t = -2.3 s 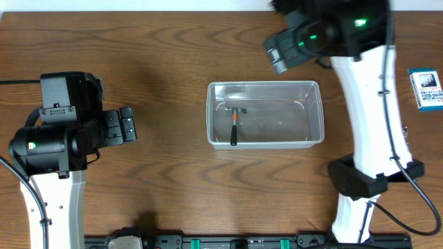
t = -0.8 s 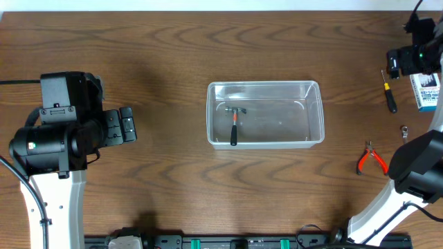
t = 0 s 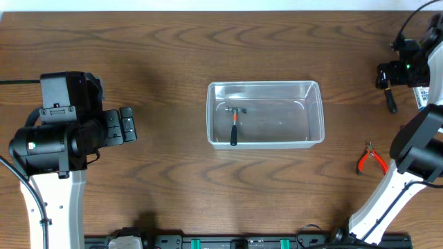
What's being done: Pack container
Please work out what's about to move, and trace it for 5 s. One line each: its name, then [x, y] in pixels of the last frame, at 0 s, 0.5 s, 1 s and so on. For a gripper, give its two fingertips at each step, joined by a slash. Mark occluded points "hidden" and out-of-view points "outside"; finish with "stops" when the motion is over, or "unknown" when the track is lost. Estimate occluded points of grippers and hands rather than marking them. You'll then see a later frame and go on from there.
robot's right gripper: [377, 86]/[411, 85] [371, 94]/[403, 94] [374, 95]/[406, 94] [377, 95]/[408, 94] [377, 97]/[407, 94] [375, 97]/[405, 96] [374, 98]/[405, 97] [373, 100]/[403, 99] [373, 100]/[403, 98] [379, 98]/[398, 97] [383, 95]/[396, 94]

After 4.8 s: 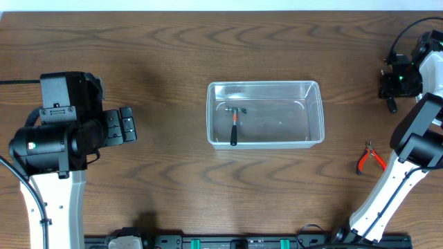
yellow and black screwdriver: [389, 94] [389, 94] [389, 94] [389, 94] [388, 94] [388, 93] [387, 83] [386, 57] [331, 46] [273, 69] [257, 78]
robot's right gripper: [382, 95]/[397, 95] [383, 94]/[397, 94] [383, 95]/[396, 94] [381, 98]/[394, 97] [383, 97]/[393, 96] [386, 95]/[391, 95] [386, 96]/[390, 96] [383, 58]/[387, 57] [322, 49]/[325, 47] [271, 74]/[273, 70] [253, 82]/[255, 78]

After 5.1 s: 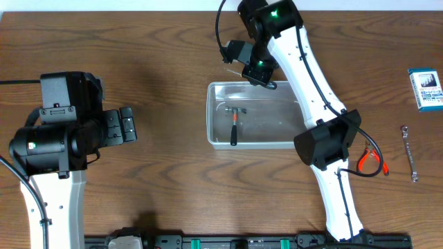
yellow and black screwdriver: [254, 80] [254, 90] [254, 100] [254, 110] [255, 117] [257, 124] [258, 128] stops
small hammer with orange and black handle: [235, 125] [235, 125] [235, 125] [235, 125] [245, 124] [255, 122] [261, 121] stops
robot's right gripper: [254, 83]/[255, 80] [248, 89]/[250, 85] [250, 100]/[252, 96] [254, 113]/[256, 109] [257, 111]/[260, 103] [260, 123]/[266, 106] [254, 109]/[273, 83] [331, 89]/[371, 78] [350, 111]/[395, 109] [345, 150]/[386, 156] [347, 150]/[384, 160]

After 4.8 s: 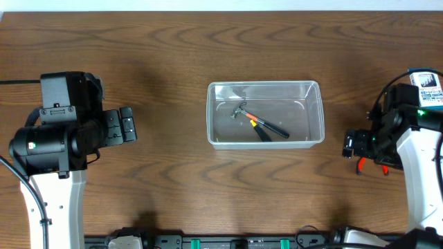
robot's right gripper: [346, 152]/[383, 161] [348, 144]/[384, 157] [351, 147]/[389, 156] [348, 149]/[385, 156] [348, 145]/[384, 151] [351, 151]/[388, 158] [348, 157]/[385, 164] [348, 161]/[384, 167] [350, 159]/[385, 171] [344, 158]/[376, 171] [345, 148]/[376, 162]

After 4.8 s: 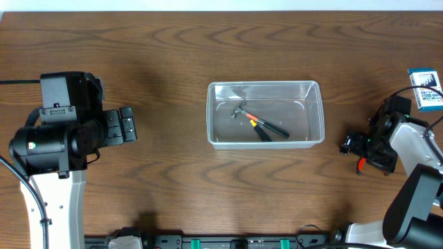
red-handled pliers: [372, 158] [372, 158] [372, 158] [372, 158] [372, 158] [371, 158] [370, 158] [369, 158] [368, 157] [376, 143] [384, 117]
robot's right gripper: [344, 152]/[375, 165] [345, 148]/[376, 162] [344, 150]/[375, 164] [343, 151]/[374, 165] [341, 153]/[372, 166] [345, 151]/[369, 162] [351, 154]/[363, 160] [355, 156]/[361, 160] [356, 157]/[360, 160] [358, 155]/[362, 157] [378, 120]/[381, 120]

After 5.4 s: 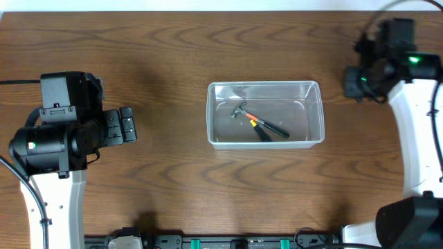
red-handled pliers: [366, 84] [286, 93] [283, 105] [276, 120] [270, 127] stops
robot's right gripper: [347, 84]/[350, 84] [286, 92]/[289, 90] [280, 116]/[283, 113] [275, 124]/[280, 118] [283, 108]/[314, 89] [355, 111]/[400, 109] [379, 124]/[423, 122] [407, 123]/outside [411, 136]/outside [407, 138]/outside [395, 148]/[428, 147]

